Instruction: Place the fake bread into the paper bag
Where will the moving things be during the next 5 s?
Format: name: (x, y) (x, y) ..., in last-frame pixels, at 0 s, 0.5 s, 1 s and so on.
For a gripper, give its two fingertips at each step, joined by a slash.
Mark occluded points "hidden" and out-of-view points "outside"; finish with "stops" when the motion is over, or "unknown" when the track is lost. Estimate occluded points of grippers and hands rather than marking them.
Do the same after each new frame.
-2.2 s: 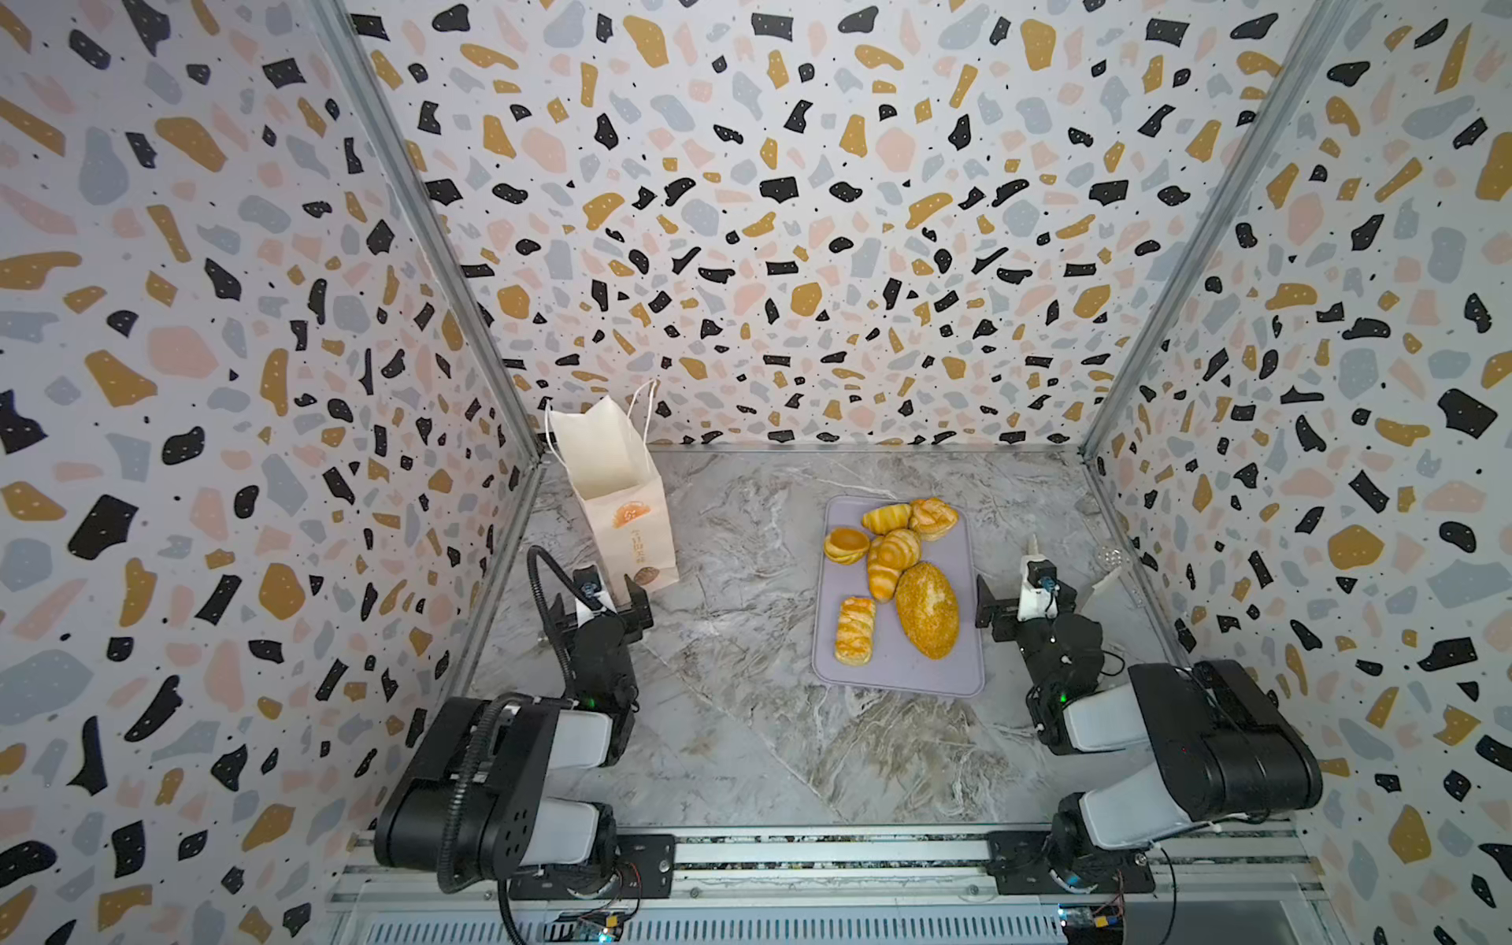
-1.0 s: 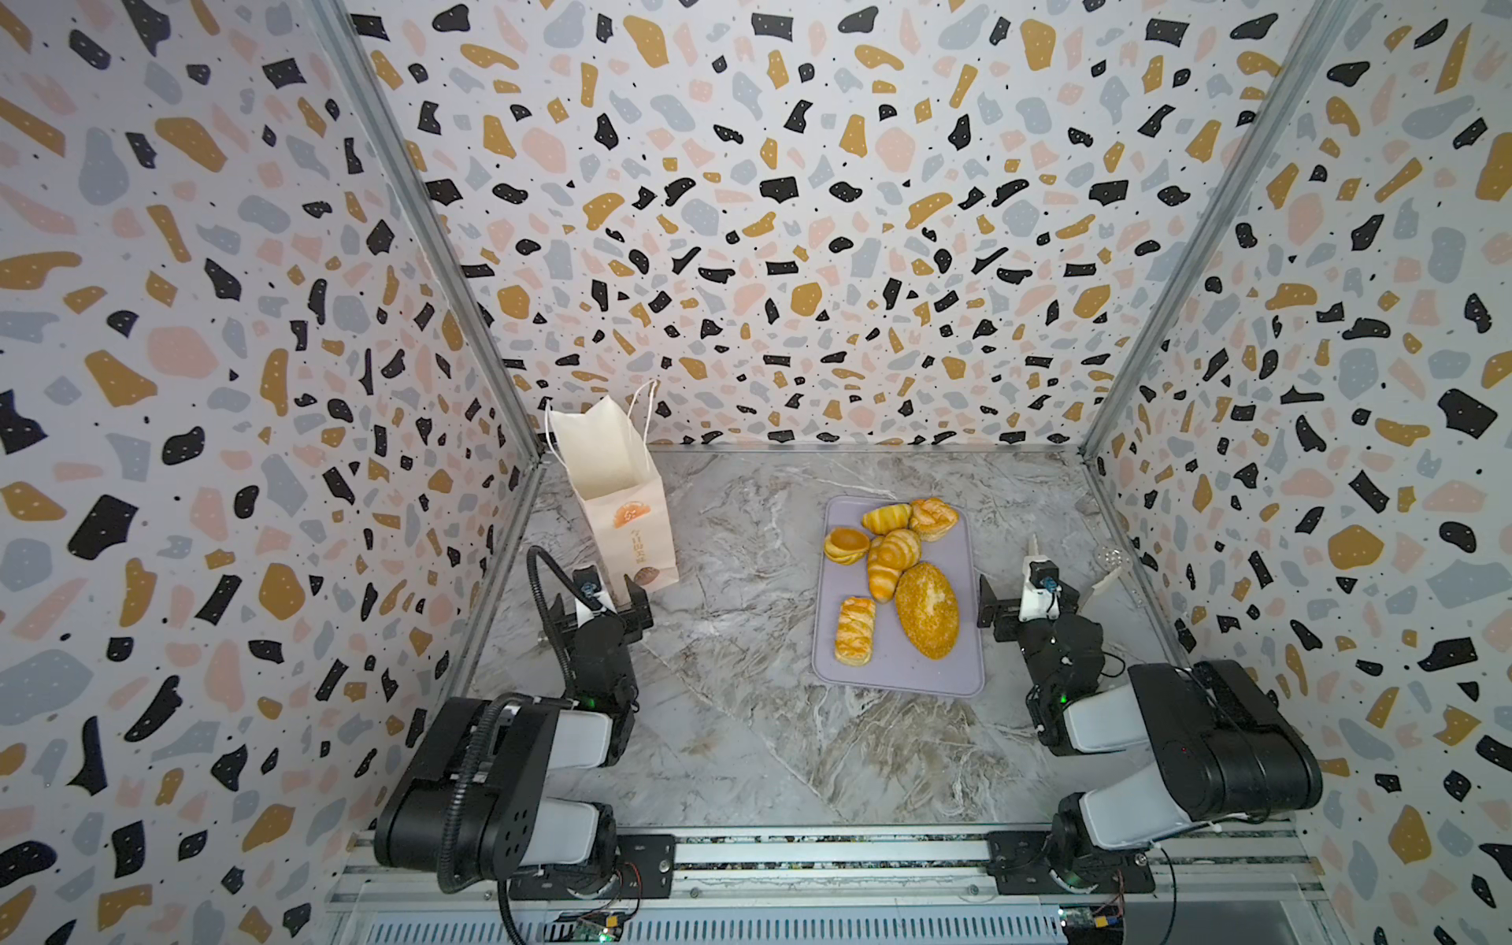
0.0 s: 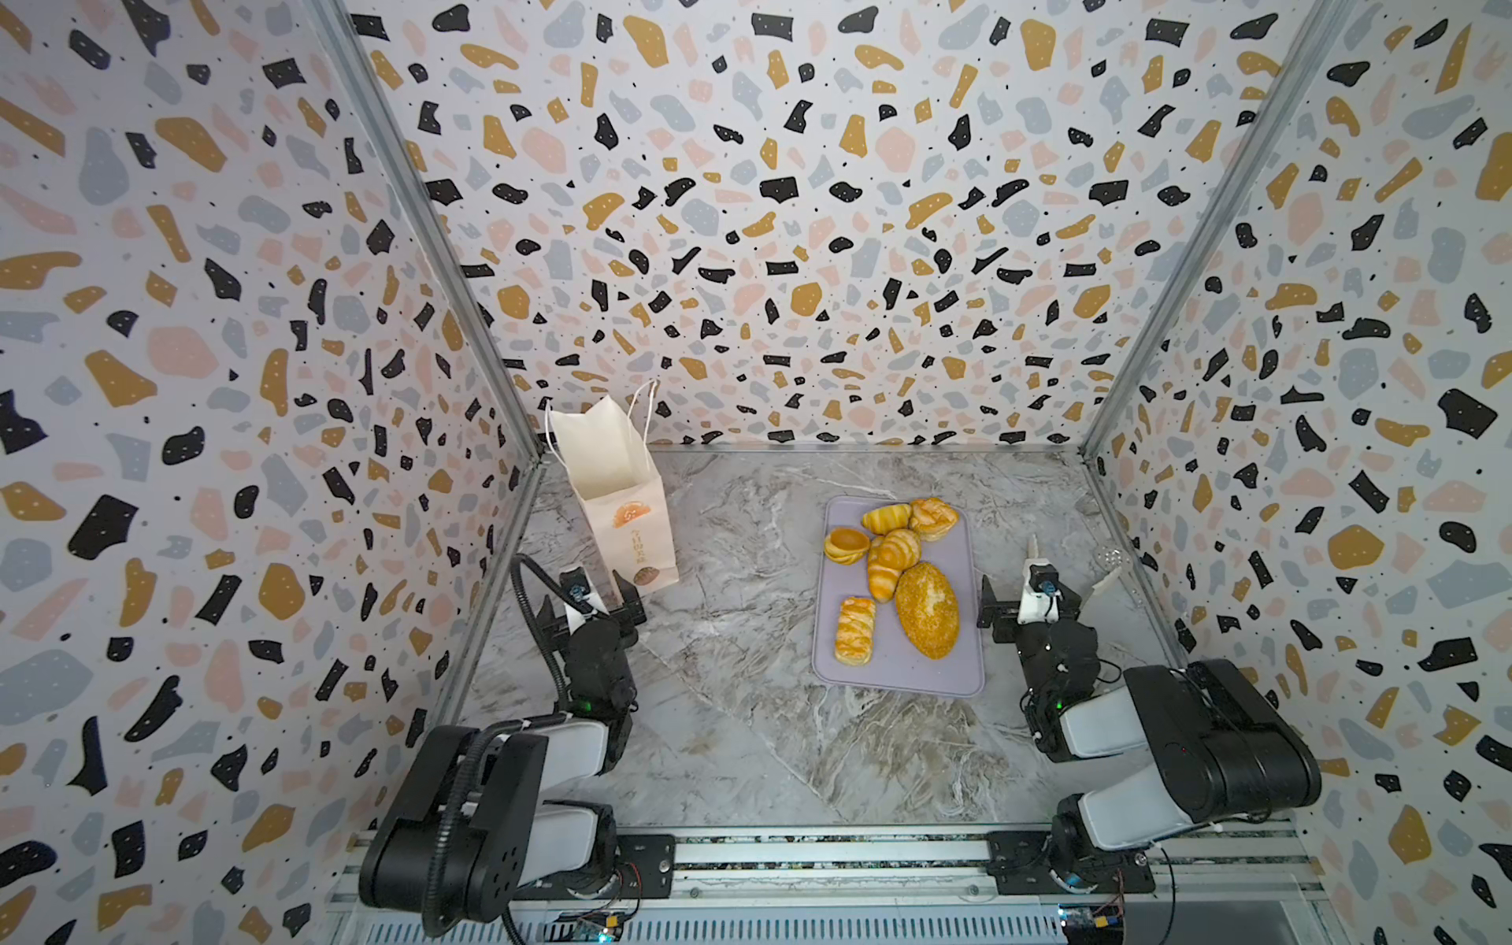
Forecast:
robot's left gripper: (549, 593)/(610, 569) (536, 601)/(594, 569) (505, 591)/(557, 543) (515, 566)/(563, 515) (503, 499)/(555, 447) (486, 488)/(544, 442) (509, 480)/(570, 444) (530, 480)/(579, 453) (539, 473)/(576, 454) (558, 471)/(570, 465) (570, 469)/(570, 469)
robot's right gripper: (990, 578)/(1049, 579) (996, 569)/(1058, 573) (994, 558)/(1055, 566) (976, 518)/(1035, 531) (960, 546)/(1018, 554) stops

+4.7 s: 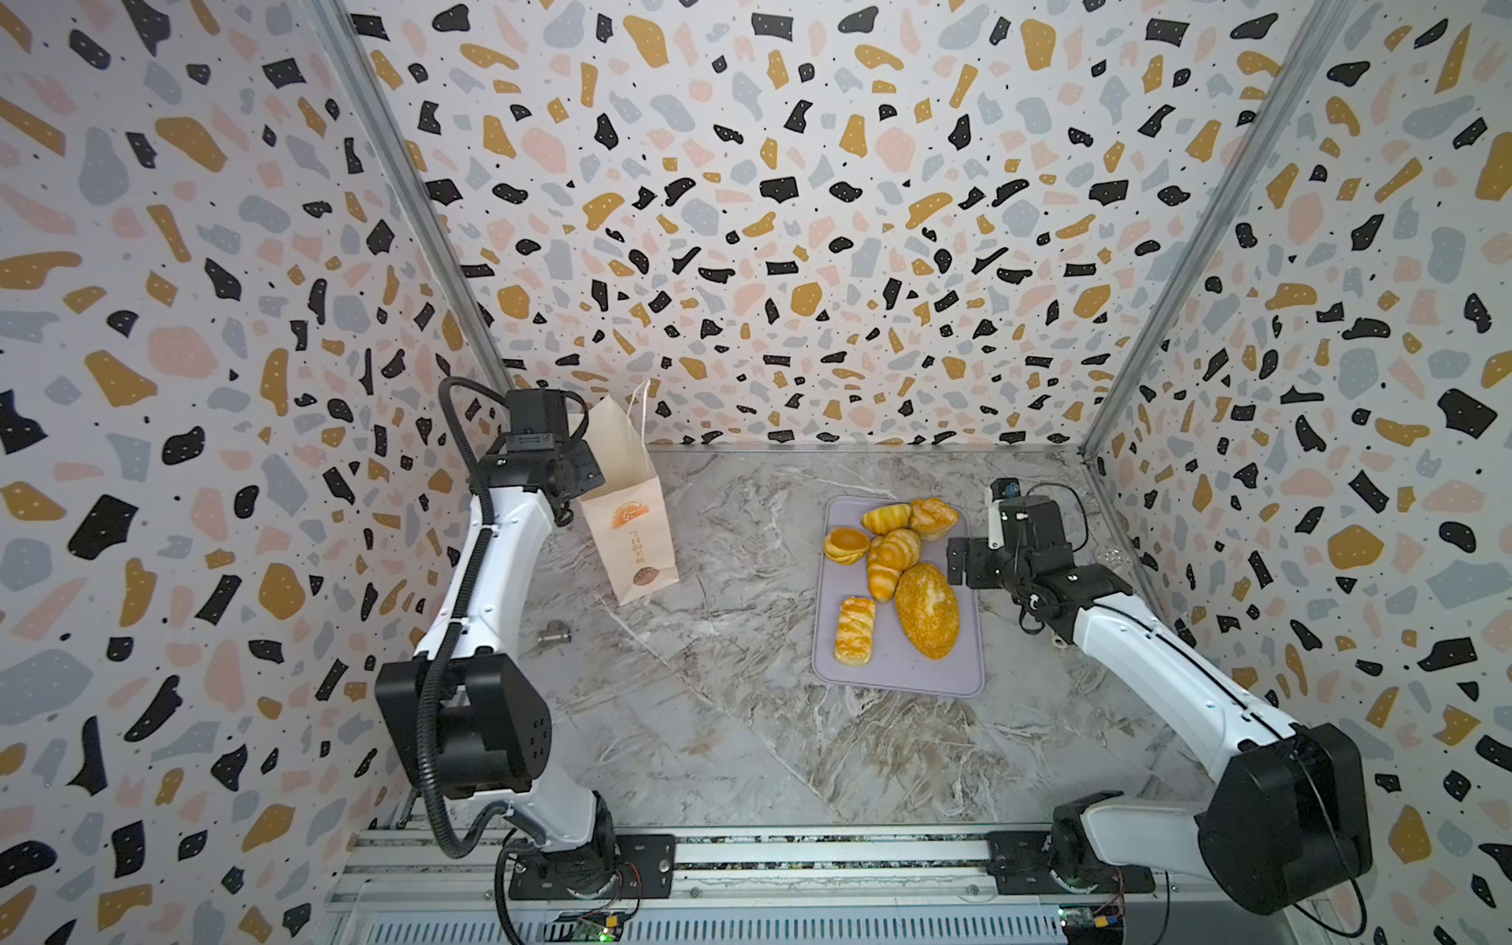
white paper bag: (619, 498) (627, 500) (646, 501) (691, 511) (731, 526) (750, 535) stops
robot's left gripper: (566, 469)/(566, 469) (577, 472)/(577, 472) (597, 472)/(597, 472) (645, 474)/(645, 474) (692, 497)/(692, 497) (711, 506)/(714, 504) (696, 504)/(729, 488) (679, 468)/(728, 447) (668, 437)/(725, 428) (679, 452)/(729, 450) (695, 439)/(719, 438)

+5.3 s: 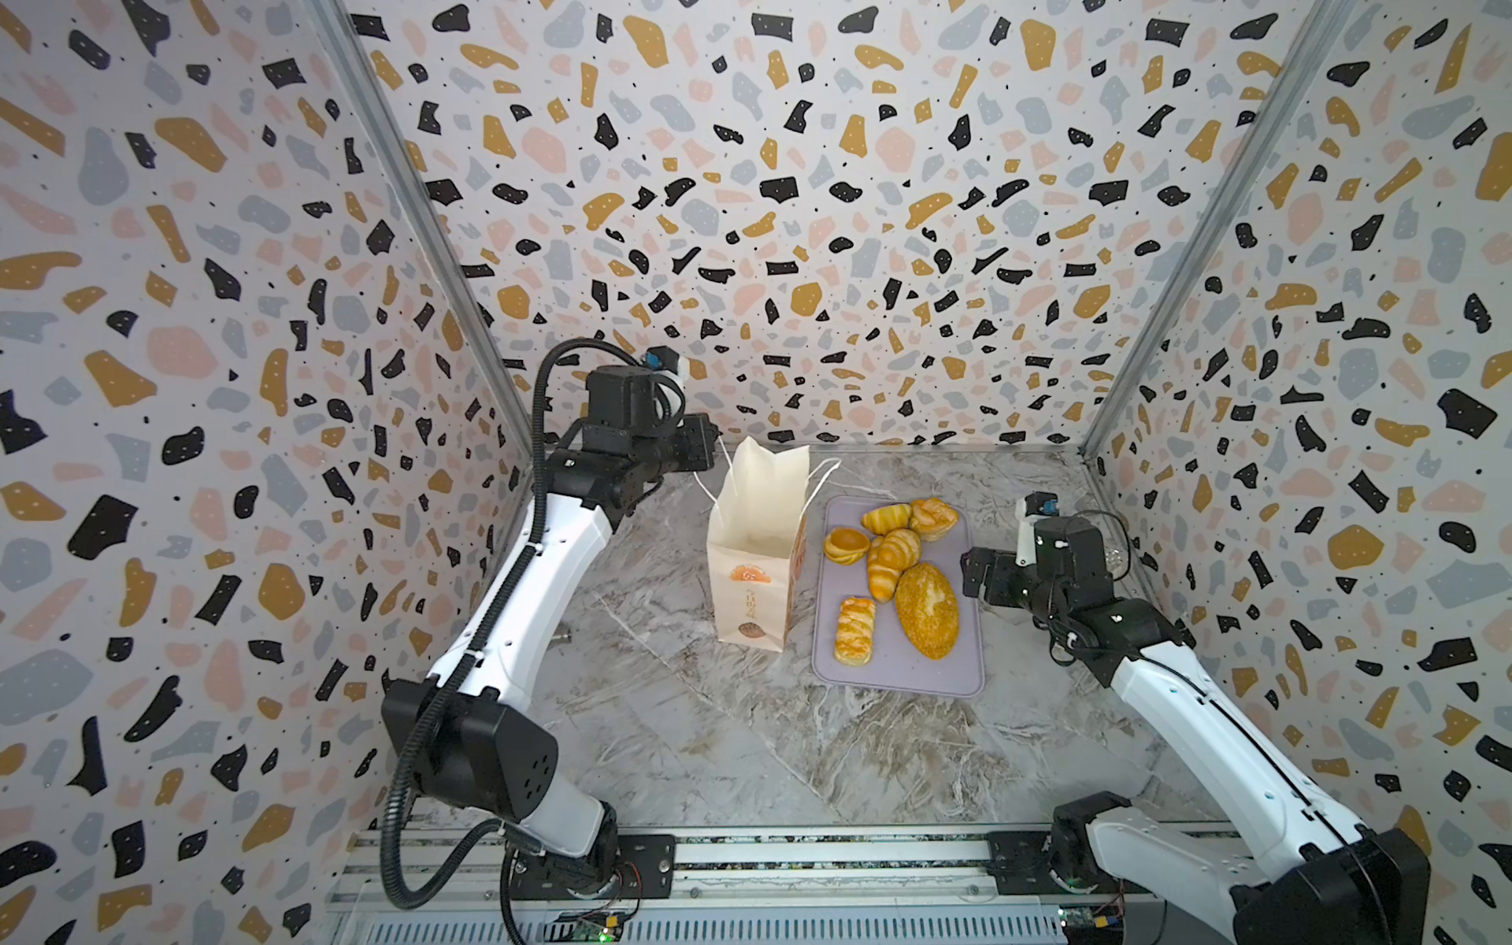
robot's left gripper: (712, 427)/(717, 427) (715, 442)/(715, 442) (689, 459)/(689, 459) (671, 459)/(671, 459) (681, 454)/(681, 454) stops
robot's right gripper: (965, 555)/(1023, 566) (970, 546)/(1027, 558) (990, 546)/(1050, 561) (1006, 547)/(1069, 563) (1036, 566)/(1098, 587) (1037, 583)/(1097, 604) (1031, 585)/(1087, 607) (1035, 582)/(1091, 604) (1034, 591)/(1089, 614) stops

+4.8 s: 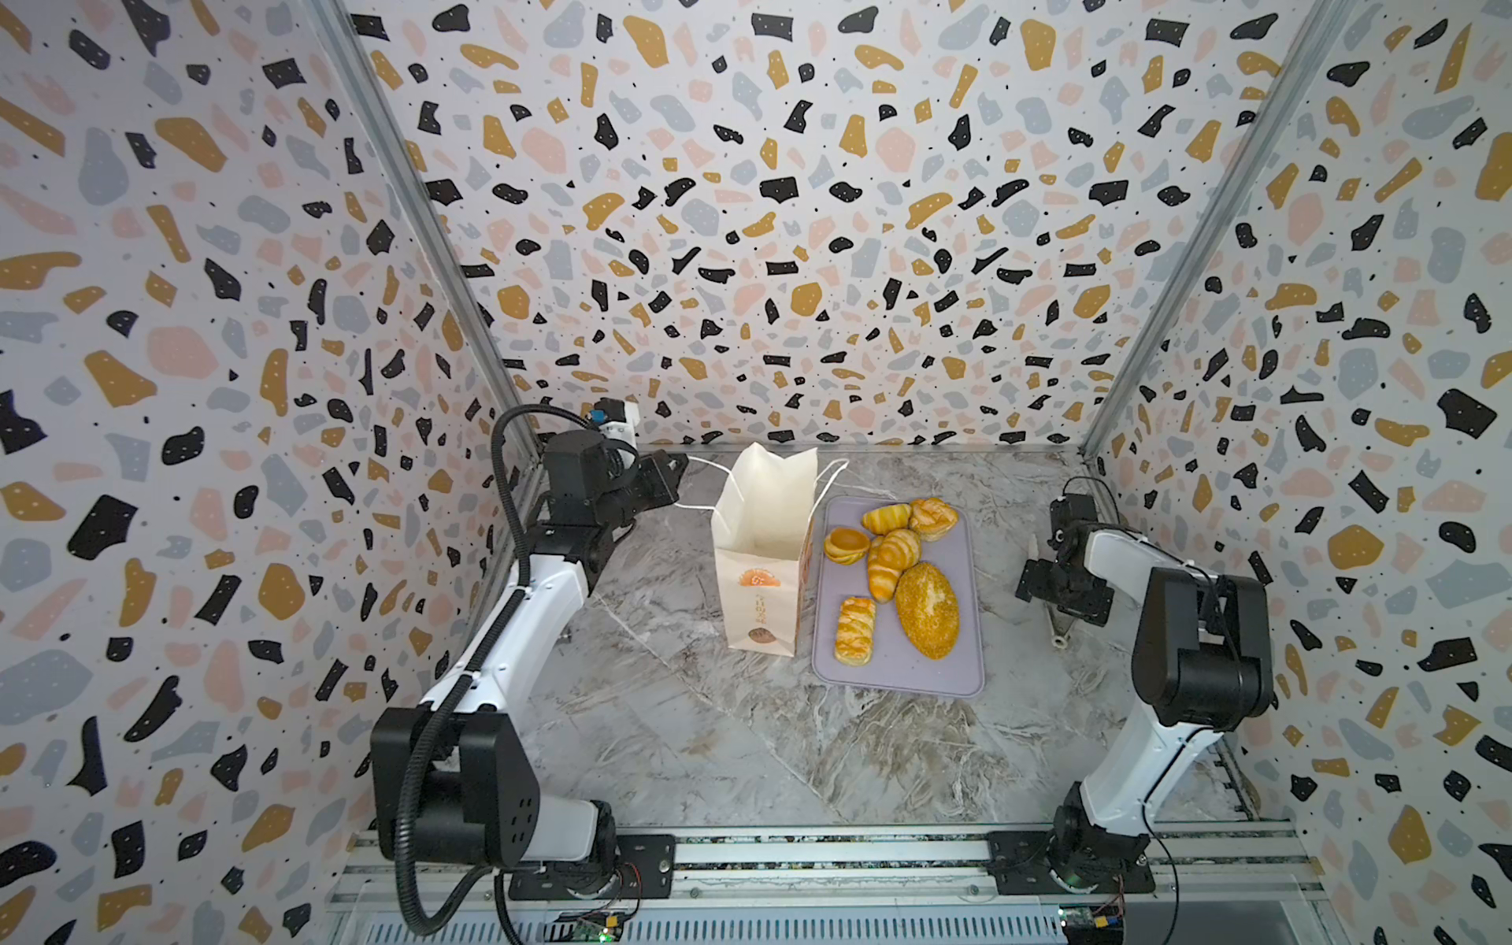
white-tipped tongs: (1063, 584) (1058, 581) (1068, 569) (1053, 558) (1039, 544) (1032, 548) (1020, 580) (1002, 615) (984, 633) (965, 637) (955, 636)
robot's right gripper: (1033, 595)/(1083, 618) (1034, 601)/(1073, 618) (1047, 581)/(1082, 595) (1032, 575)/(1067, 586) (1014, 560)/(1050, 566) (1006, 570)/(1042, 577) (993, 603)/(1028, 609) (982, 637)/(1018, 641) (962, 659)/(1000, 659) (940, 667)/(980, 660) (942, 668)/(982, 661)

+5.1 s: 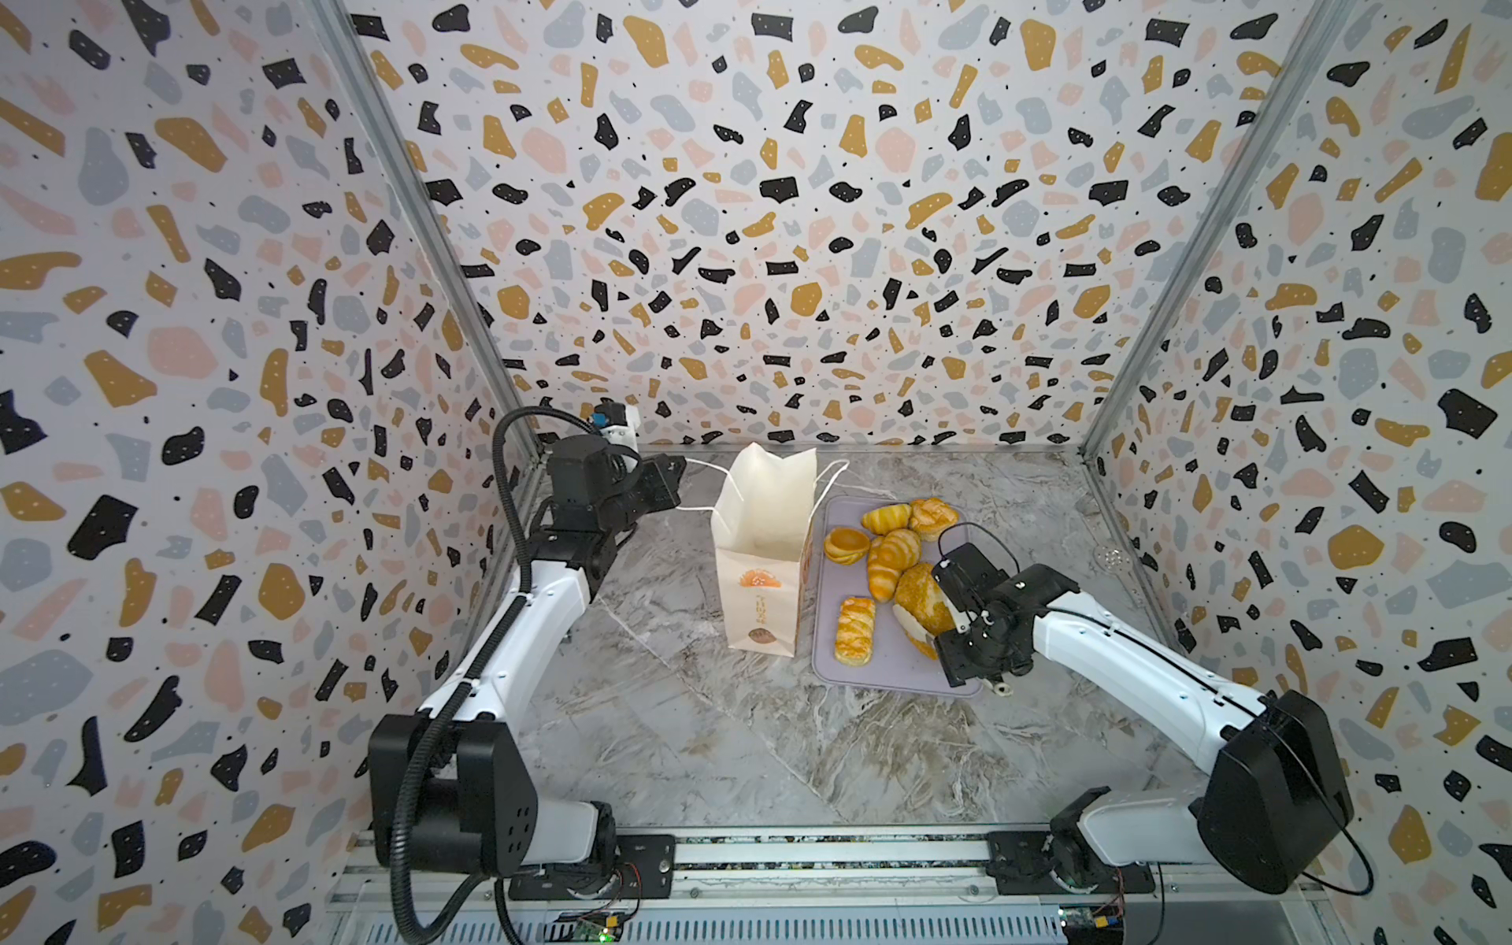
large oval bread loaf: (926, 610) (926, 610) (926, 610) (928, 602) (930, 589) (935, 565) (937, 542) (936, 527) (929, 504) (918, 480) (901, 451)
white-tipped tongs: (954, 636) (945, 631) (945, 631) (949, 626) (954, 620) (958, 610) (959, 596) (957, 579) (950, 558) (941, 539) (927, 514)
robot's right gripper: (942, 668)/(982, 661) (933, 663)/(971, 655) (936, 661)/(972, 655) (941, 659)/(967, 655) (942, 649)/(966, 646) (946, 638)/(970, 636) (943, 622)/(966, 621) (941, 604)/(963, 603) (934, 586)/(956, 586) (927, 566)/(948, 565) (907, 547)/(929, 545)

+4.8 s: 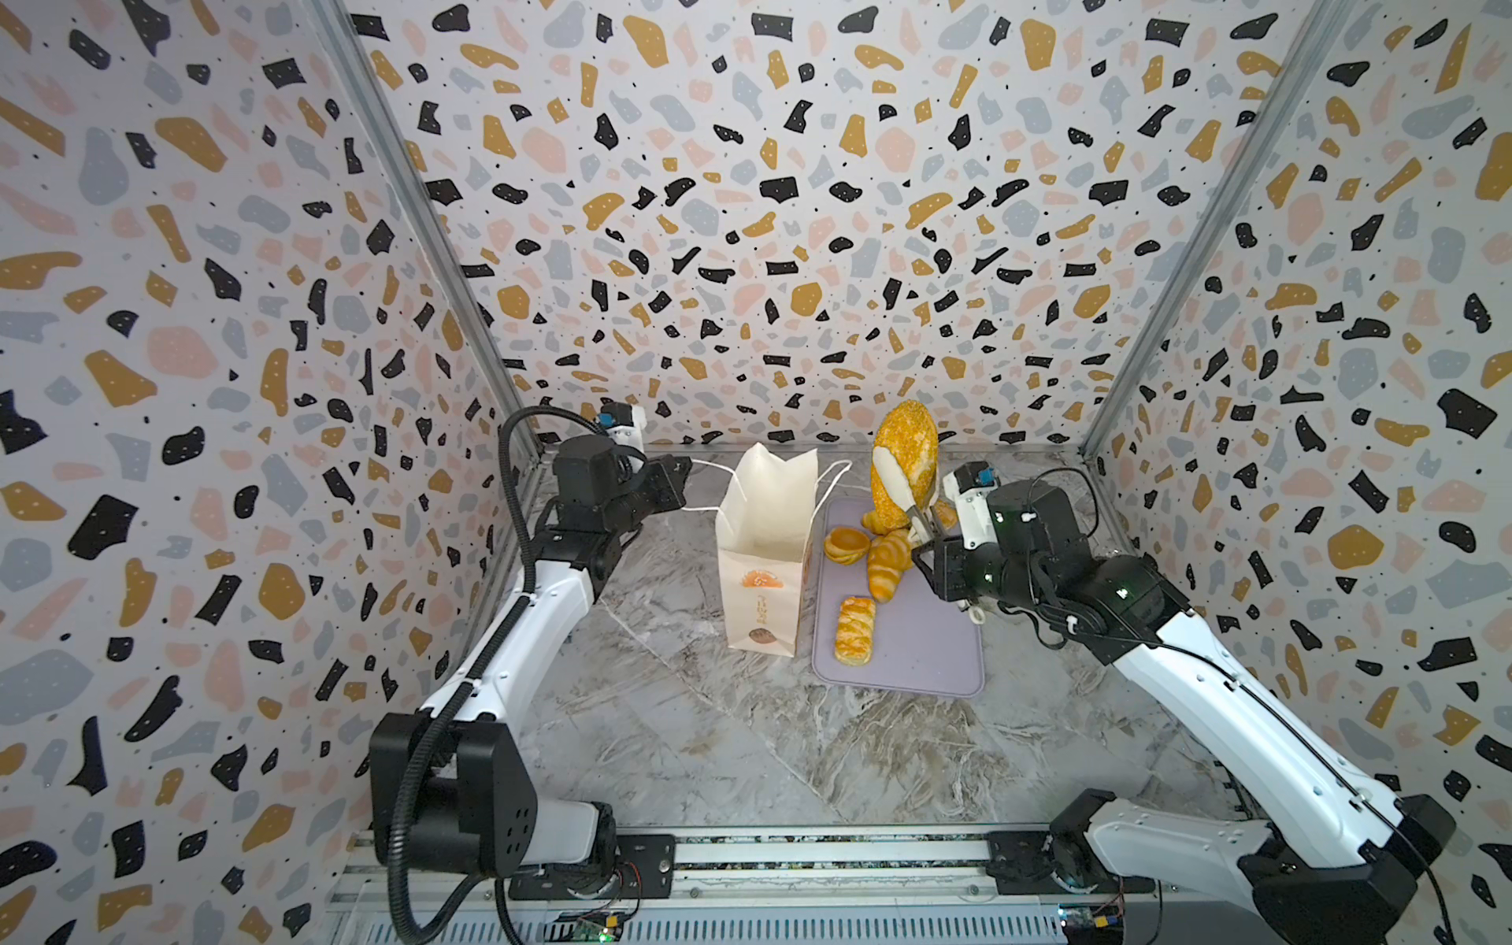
large oval bread loaf: (905, 463) (895, 434) (874, 413) (850, 383) (811, 400) (790, 412) (776, 426) (771, 444) (772, 471) (771, 516) (770, 560)
white-tipped tongs: (931, 524) (921, 499) (900, 480) (879, 456) (842, 474) (822, 484) (810, 497) (807, 513) (808, 522) stops
robot's right gripper: (913, 552)/(934, 551) (904, 530)/(926, 527) (885, 510)/(907, 507) (866, 487)/(889, 482) (835, 498)/(858, 491) (813, 512)/(836, 504) (802, 521)/(825, 513) (800, 539)/(822, 530) (798, 550)/(823, 541) stops

